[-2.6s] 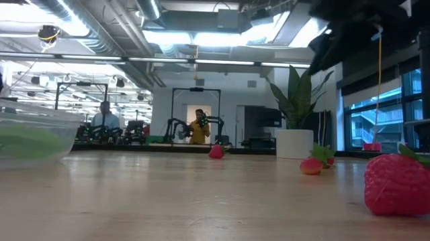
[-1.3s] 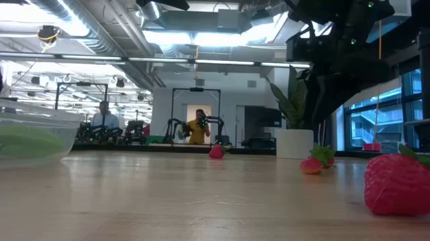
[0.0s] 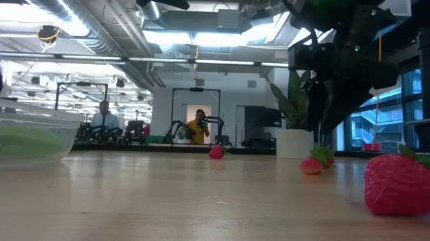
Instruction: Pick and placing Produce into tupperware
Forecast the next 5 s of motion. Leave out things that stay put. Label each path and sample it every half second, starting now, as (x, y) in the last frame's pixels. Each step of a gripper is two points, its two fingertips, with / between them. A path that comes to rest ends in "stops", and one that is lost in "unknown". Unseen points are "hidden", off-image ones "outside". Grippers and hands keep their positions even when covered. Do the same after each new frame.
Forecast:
red toy strawberry: (324, 157) (319, 157) (314, 157) (247, 159) (231, 157) stops
robot's right gripper: (322, 135)/(306, 133) (331, 166)/(312, 160) (328, 170)/(316, 165) (323, 168)/(318, 166) (323, 168)/(318, 166) (317, 166)/(311, 164) (319, 168)/(302, 159) (310, 165)/(293, 156) (285, 136)/(271, 136) (239, 104)/(231, 109) (230, 147)/(223, 145)

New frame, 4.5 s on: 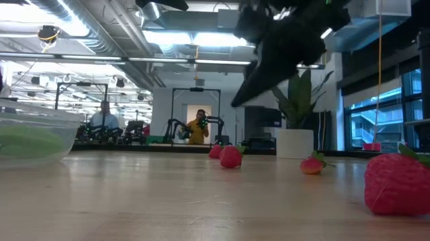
red toy strawberry: (231, 157) (231, 157) (231, 157) (233, 157) (234, 158) (191, 98) (163, 70) (151, 122) (144, 137) (144, 139) (141, 143)
robot's left gripper: (187, 8)/outside (187, 8)/outside (187, 7)/outside (187, 8)/outside (187, 8)/outside (184, 7)/outside outside stops
robot's right gripper: (239, 104)/(231, 109) (230, 147)/(223, 145) (230, 169)/(223, 162) (228, 167)/(224, 163) (229, 167)/(225, 164) (180, 102)/(180, 103) (152, 71)/(156, 75) (141, 130)/(145, 132) (134, 139)/(139, 141) stops

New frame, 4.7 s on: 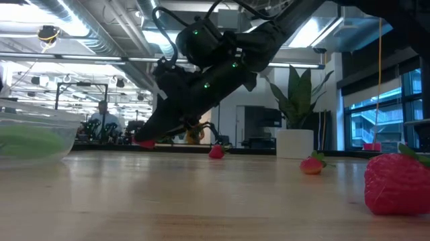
red toy strawberry: (144, 139) (139, 147) (136, 152) stops
robot's left gripper: outside outside outside outside outside outside (164, 65)/(168, 52) (137, 99)/(152, 94) (124, 128)/(146, 131) (130, 136)/(153, 137) (127, 155)/(152, 154)
robot's right gripper: (135, 140)/(141, 142) (138, 127)/(144, 131) (234, 36)/(231, 48) (314, 83)/(310, 95) (319, 84)/(316, 97) (319, 82)/(316, 95) (318, 81)/(315, 94) (317, 80)/(314, 93) (311, 71)/(308, 85) stops

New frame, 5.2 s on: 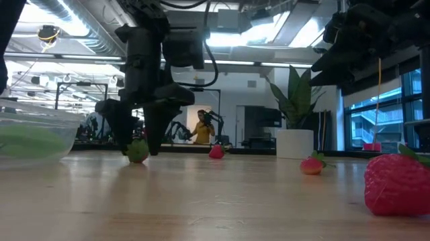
red toy strawberry: (137, 152) (135, 152) (133, 152) (131, 152) (139, 107) hidden hidden hidden hidden hidden hidden
robot's left gripper: (127, 154)/(152, 154) (127, 162)/(148, 163) (128, 162)/(144, 163) (129, 162)/(141, 163) (143, 133)/(153, 132) (96, 53)/(106, 46) (30, 56)/(42, 55) (1, 116)/(15, 117) outside/(3, 128) outside/(9, 124) (94, 63)/(107, 51)
robot's right gripper: (311, 71)/(308, 85) (311, 70)/(308, 84) (311, 70)/(308, 85) (311, 70)/(308, 84) (311, 71)/(308, 85) (311, 71)/(308, 85) (306, 65)/(303, 79) (306, 65)/(303, 78) (305, 62)/(301, 76) (305, 63)/(301, 76) (316, 42)/(307, 64)

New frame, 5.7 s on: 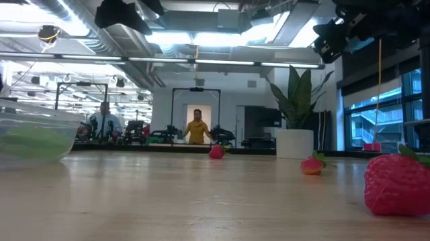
red toy strawberry: (400, 183) (400, 183) (400, 183) (400, 183) (400, 183) (400, 183) (400, 183) (400, 183) (391, 181) (328, 148) (232, 96)
robot's left gripper: (151, 34)/(161, 15) (153, 33)/(160, 17) (152, 34)/(159, 16) (149, 31)/(152, 11) (147, 29)/(148, 8) (145, 30)/(147, 10) (142, 27)/(141, 6) (141, 26)/(140, 4) (141, 26)/(140, 4) (141, 26)/(140, 4) outside
robot's right gripper: (336, 4)/(313, 29) outside/(305, 1) outside outside/(303, 20) (393, 57)/(332, 87) outside/(353, 133) outside/(344, 152) outside/(358, 204) outside/(369, 209) (419, 206)/(364, 198) (212, 57)/(204, 72)

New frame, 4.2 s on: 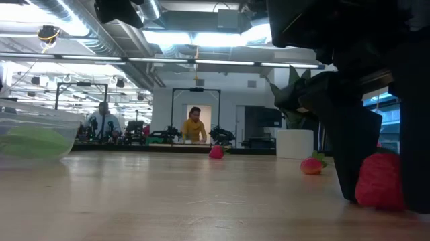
red toy strawberry: (386, 180) (290, 127) (193, 75) (129, 81) (118, 140) (117, 146) (115, 153) stops
robot's left gripper: (141, 26)/(140, 4) (139, 24)/(136, 1) outside outside outside outside outside outside outside (156, 5)/outside (161, 30)/(153, 15)
robot's right gripper: outside/(368, 209) (356, 158)/(319, 160) (148, 9)/(149, 27) (114, 86)/(122, 93) (99, 145)/(108, 148) (99, 146)/(109, 149) (103, 107)/(115, 115) outside/(202, 5) (303, 17)/(296, 35) (334, 31)/(326, 47) (337, 29)/(328, 45)

